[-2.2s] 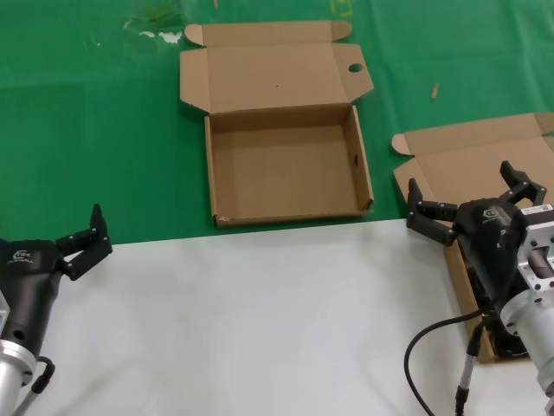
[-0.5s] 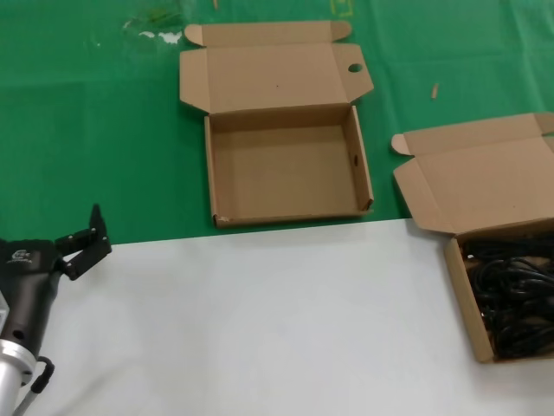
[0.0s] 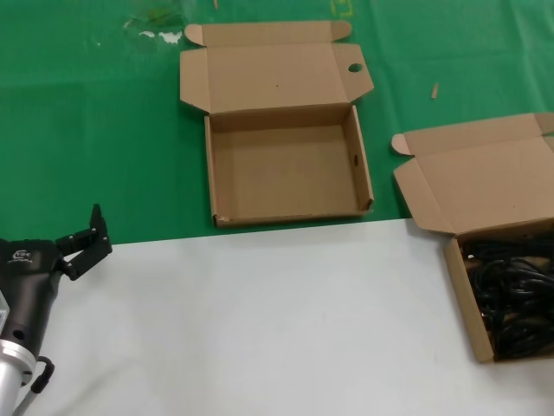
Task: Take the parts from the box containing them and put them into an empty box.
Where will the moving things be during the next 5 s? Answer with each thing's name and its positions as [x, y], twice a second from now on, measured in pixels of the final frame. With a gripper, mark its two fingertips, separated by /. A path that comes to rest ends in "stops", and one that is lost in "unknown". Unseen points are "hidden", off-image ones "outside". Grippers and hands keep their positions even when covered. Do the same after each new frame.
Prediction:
bundled black power cable: [526, 281] [526, 281] [526, 281] [542, 260] [539, 249] [422, 205] [301, 160] [290, 139] [306, 140] [299, 153] [258, 176]
robot's right gripper: outside [550, 303]/outside [546, 300]/[549, 235] [544, 283]/[545, 251] [541, 262]/[542, 247] [460, 178]/[463, 164] [281, 175]/[279, 163] [279, 142]/[276, 131] [296, 153]/[293, 143] [298, 158]/[295, 145] [302, 166]/[295, 138]

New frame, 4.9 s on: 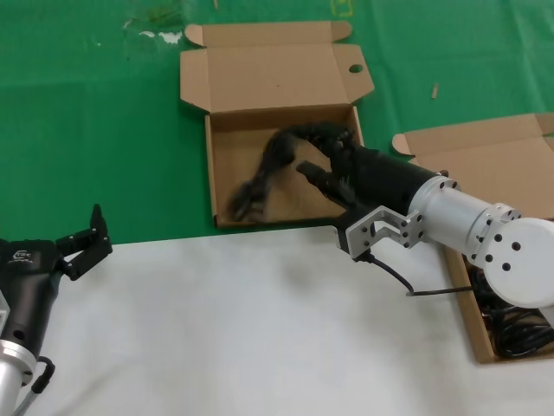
bundled black power cable: [262, 177] [248, 173] stops
robot's right gripper: [300, 163]/[295, 140] [307, 178]/[296, 128] [313, 187]/[298, 121] [316, 192]/[299, 118] [315, 192]/[300, 117] [309, 191]/[318, 109] [313, 186]/[353, 105] [333, 180]/[399, 113] [368, 178]/[451, 133] [411, 182]/[500, 162] [414, 182]/[503, 165]

